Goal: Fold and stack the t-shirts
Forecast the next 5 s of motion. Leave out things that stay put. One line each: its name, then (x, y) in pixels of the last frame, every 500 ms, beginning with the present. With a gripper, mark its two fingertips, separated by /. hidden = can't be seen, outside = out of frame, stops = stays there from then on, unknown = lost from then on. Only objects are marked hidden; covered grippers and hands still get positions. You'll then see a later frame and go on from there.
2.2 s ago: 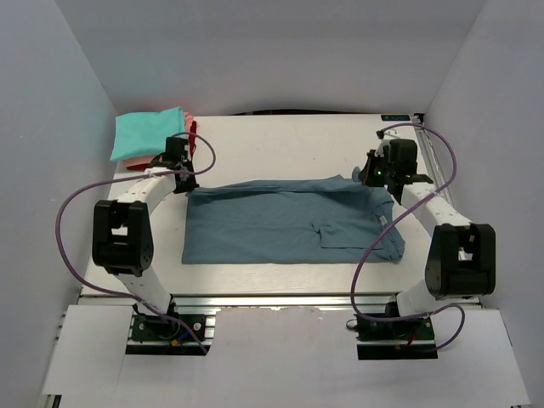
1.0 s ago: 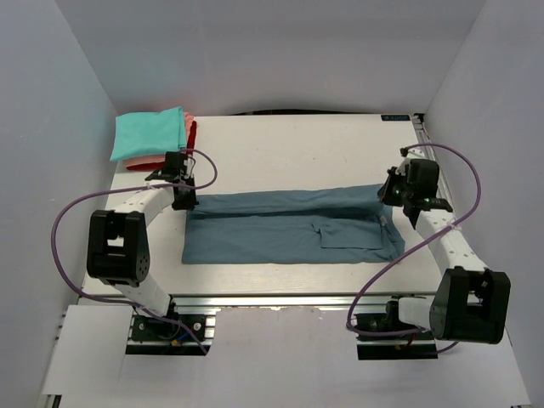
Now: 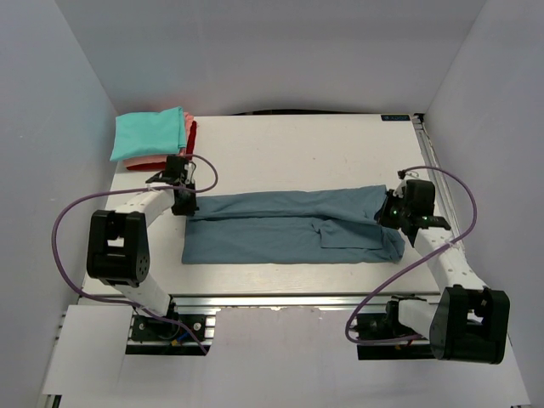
robot's left gripper: (191, 214)/(191, 214) (179, 200)/(193, 198) (180, 178)/(193, 175) (188, 180)/(202, 177) (220, 219)/(220, 219) (219, 221)/(223, 220) (243, 211)/(257, 210) (253, 209)/(267, 210) (243, 215)/(255, 219) (246, 217)/(256, 222) (252, 219)/(252, 219)
robot's right gripper: (377, 216)/(377, 216) (378, 221)/(378, 221) (378, 232)/(379, 232) (373, 228)/(397, 238) (376, 225)/(376, 225) (366, 226)/(367, 227) (329, 212)/(339, 212) (311, 210)/(324, 207) (311, 210)/(324, 206) (311, 214)/(323, 209) (309, 216)/(319, 211)

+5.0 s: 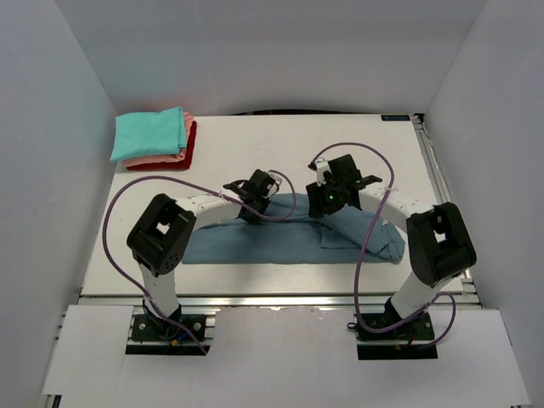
blue-grey t-shirt: (292, 228) (292, 228) (292, 228) (292, 228) (292, 228) (292, 229) (292, 229) (292, 229) (292, 227) (286, 211) (284, 209)
robot's left gripper: (252, 219)/(252, 219) (252, 219)/(252, 219) (251, 219)/(251, 219) (250, 216)/(250, 216) (249, 219)/(249, 219) (246, 226)/(248, 227) (239, 193)/(252, 200) (204, 216)/(217, 216) (208, 231)/(219, 230) (212, 238)/(220, 235) (249, 263)/(257, 260)
robot's right gripper: (310, 215)/(320, 210) (313, 219)/(316, 217) (315, 217)/(315, 217) (315, 216)/(315, 216) (317, 219)/(317, 219) (316, 229)/(318, 228) (307, 196)/(328, 187) (355, 217)/(355, 217) (354, 230)/(360, 231) (335, 187)/(340, 188) (313, 159)/(318, 160)

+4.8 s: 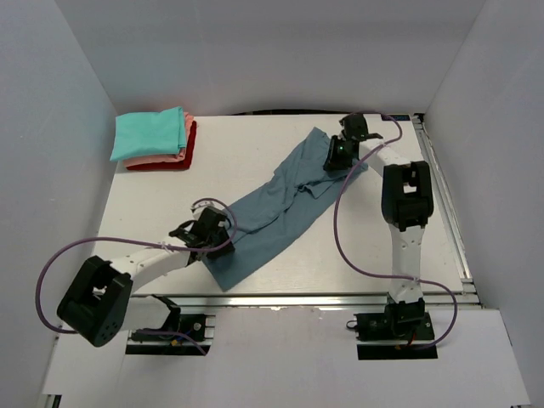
robot's left gripper: (226, 252)/(234, 249) (282, 270)/(288, 268) (280, 255)/(293, 251) (245, 162)/(258, 155) (278, 167)/(288, 165) (281, 161)/(286, 159) (278, 152)/(281, 151) (263, 140)/(264, 139) (254, 137)/(255, 137) (249, 138)/(252, 135) (226, 129)/(239, 121)
robot's right gripper: (325, 168)/(329, 169) (298, 158)/(303, 158) (293, 147)/(307, 147) (347, 141)/(363, 141) (332, 215)/(332, 215) (313, 239)/(313, 239) (307, 259)/(307, 259) (303, 256)/(304, 256) (302, 254)/(303, 254) (300, 246)/(301, 245) (302, 195)/(324, 186)

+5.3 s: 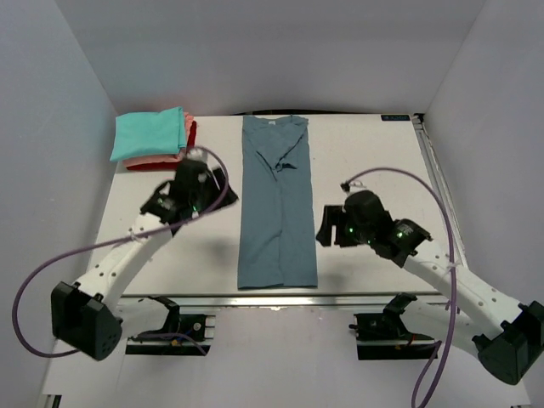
blue-grey t-shirt: (276, 203) (276, 203) (276, 203) (277, 204) (278, 205) (279, 207) (281, 209) (280, 192) (279, 185) (279, 182) (279, 178)
robot's left gripper: (219, 203)/(236, 197) (227, 276)/(245, 271) (231, 278)/(246, 272) (236, 286)/(250, 281) (245, 284)/(245, 284) (246, 291)/(246, 291) (252, 290)/(252, 290) (245, 243)/(245, 243) (237, 220)/(237, 220) (240, 195)/(240, 195) (241, 184)/(241, 184)
robot's right gripper: (317, 237)/(337, 235) (323, 280)/(338, 283) (313, 279)/(328, 282) (306, 278)/(320, 281) (308, 285)/(308, 285) (317, 290)/(317, 290) (320, 290)/(320, 290) (309, 256)/(309, 256) (314, 226)/(314, 226) (314, 201)/(314, 201) (312, 189)/(312, 189)

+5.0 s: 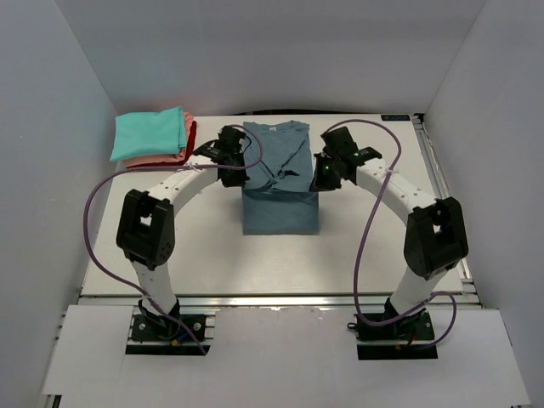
robot's left gripper: (241, 184)/(241, 184) (240, 181)/(240, 181) (243, 173)/(243, 173) (226, 166)/(245, 163) (231, 160)/(231, 160) (239, 179)/(239, 179) (244, 173)/(244, 173) (246, 155)/(246, 155) (243, 155)/(243, 155) (227, 175)/(227, 175) (224, 193)/(224, 193)
robot's right gripper: (312, 189)/(312, 189) (309, 182)/(309, 182) (310, 178)/(310, 178) (301, 166)/(316, 169) (310, 169)/(310, 169) (304, 176)/(304, 176) (302, 177)/(302, 177) (298, 158)/(298, 158) (306, 154)/(313, 156) (308, 156)/(316, 157) (297, 166)/(303, 167)

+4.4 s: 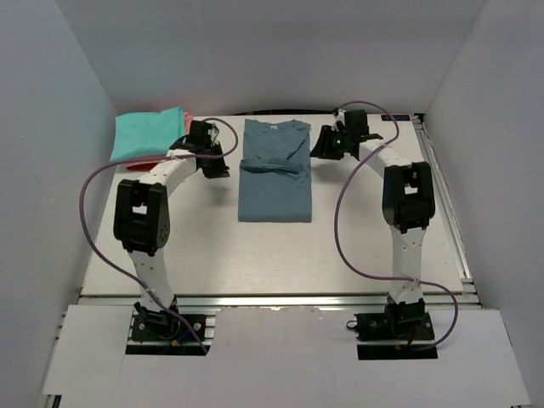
blue-grey t-shirt: (275, 172) (275, 172) (275, 172) (275, 172) (279, 170) (279, 170) (279, 170) (279, 170) (279, 170) (279, 171) (281, 184)
robot's left gripper: (228, 175)/(228, 175) (224, 193)/(224, 193) (224, 192)/(224, 192) (224, 195)/(224, 195) (223, 196)/(223, 196) (212, 206)/(227, 201) (232, 222)/(247, 214) (234, 221)/(248, 211) (242, 218)/(252, 207) (247, 217)/(250, 214) (245, 223)/(245, 223)
robot's right gripper: (310, 155)/(318, 156) (298, 165)/(304, 166) (303, 170)/(303, 170) (308, 157)/(308, 157) (312, 161)/(312, 161) (320, 148)/(340, 151) (320, 217)/(339, 225) (310, 215)/(325, 223) (306, 210)/(318, 218) (306, 208)/(314, 214) (315, 224)/(315, 224)

